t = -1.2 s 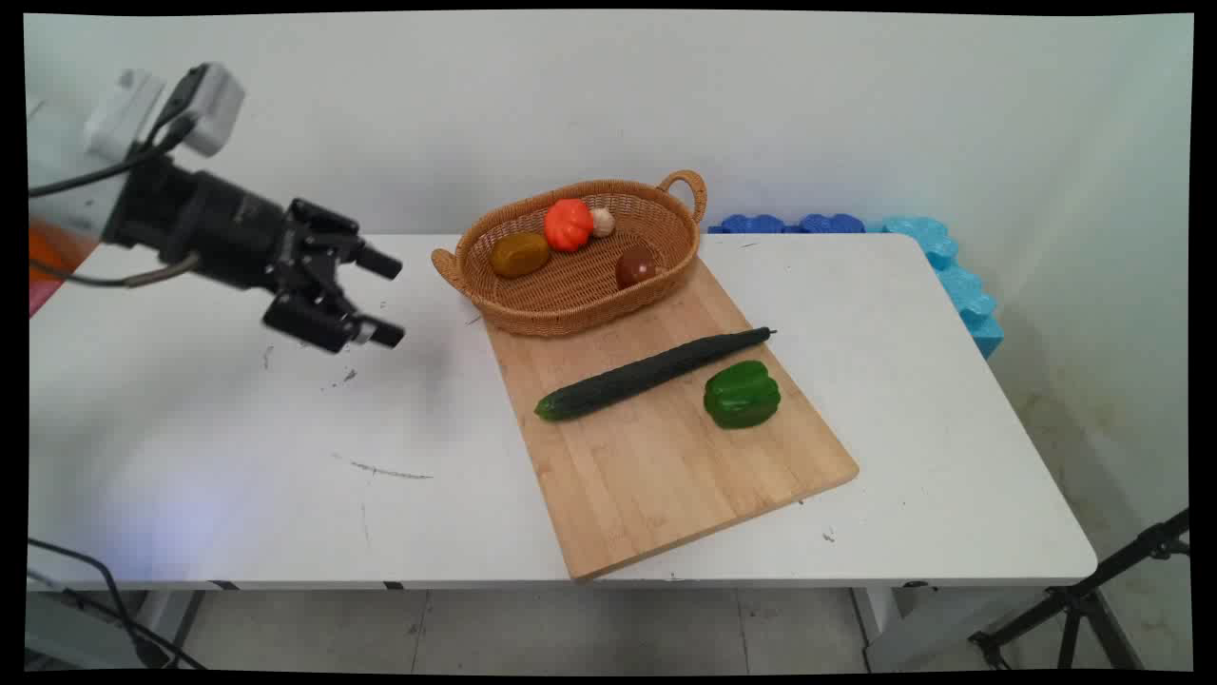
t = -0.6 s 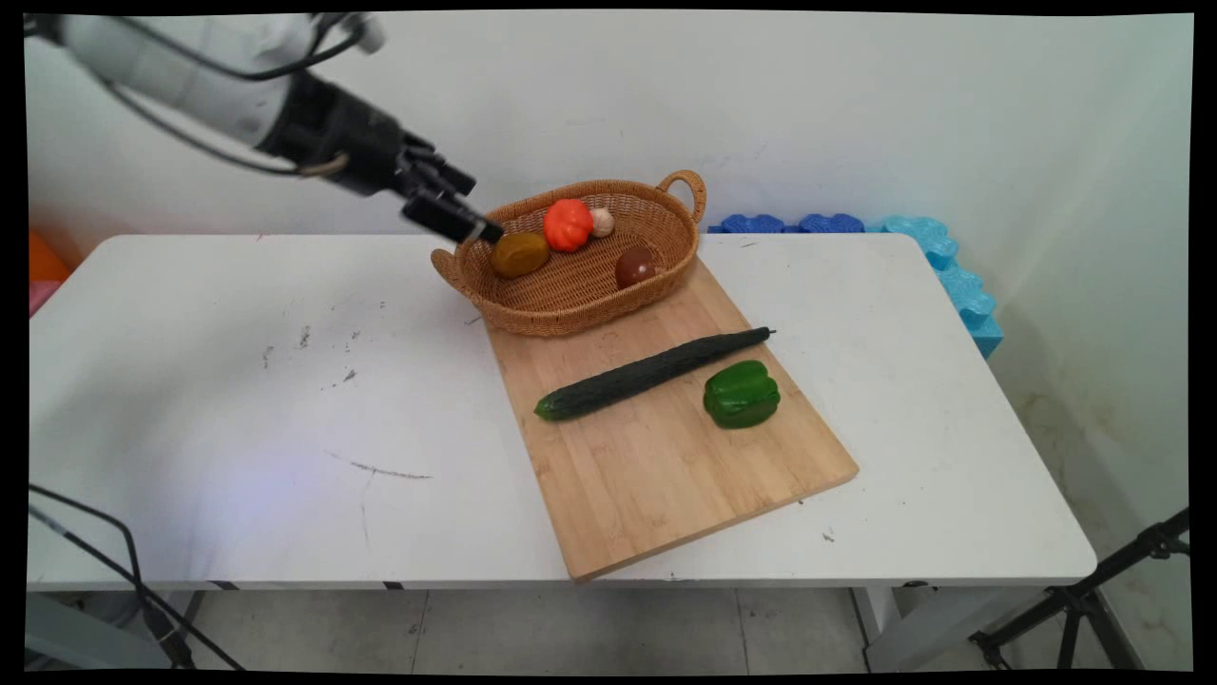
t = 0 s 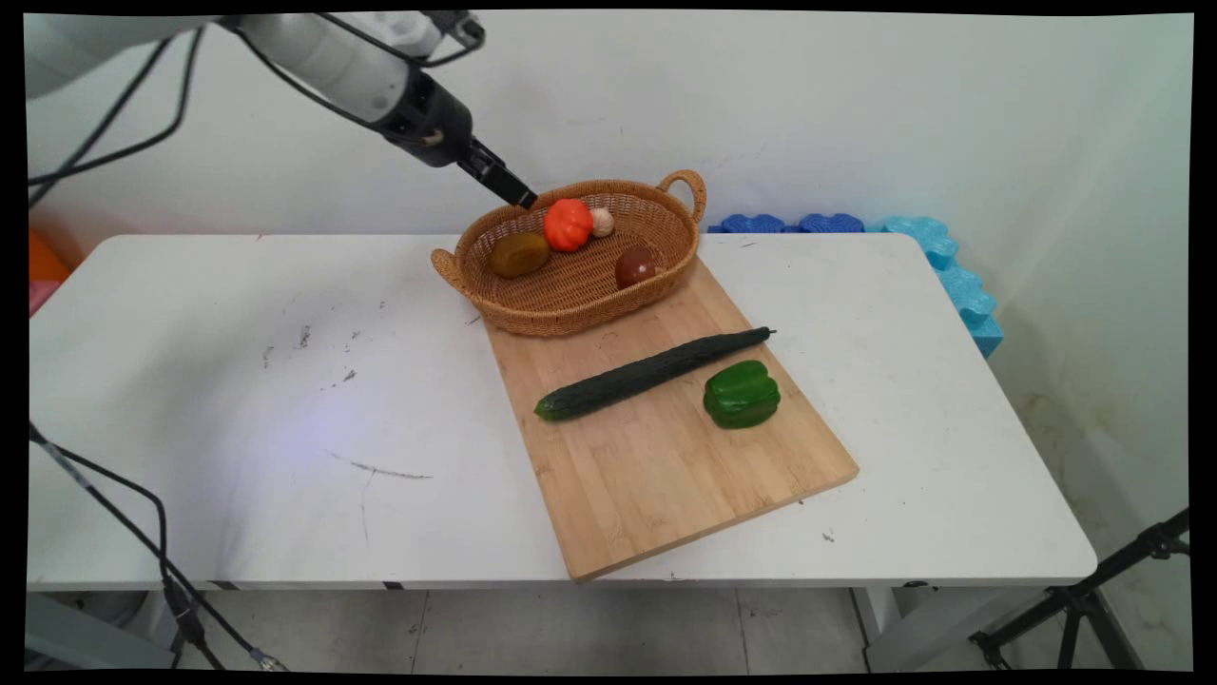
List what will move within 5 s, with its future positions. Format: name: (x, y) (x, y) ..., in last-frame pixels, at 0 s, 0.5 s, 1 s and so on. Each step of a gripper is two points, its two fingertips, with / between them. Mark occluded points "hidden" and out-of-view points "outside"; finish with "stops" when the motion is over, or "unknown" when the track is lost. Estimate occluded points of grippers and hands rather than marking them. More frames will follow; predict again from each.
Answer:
brown kiwi: (519, 253) (519, 253) (519, 253) (519, 253) (522, 245) (525, 232) (536, 262) (549, 313) (563, 364) (587, 401) (609, 430)
black two-finger gripper: (517, 200)/(532, 204) (520, 220)/(534, 227) (524, 233)/(537, 245) (526, 240)/(541, 254) (529, 233)/(546, 247) (531, 221)/(551, 232) (540, 249)/(561, 262) (551, 296)/(573, 316) (561, 344)/(584, 370) (584, 383)/(607, 411) (605, 415)/(627, 444)

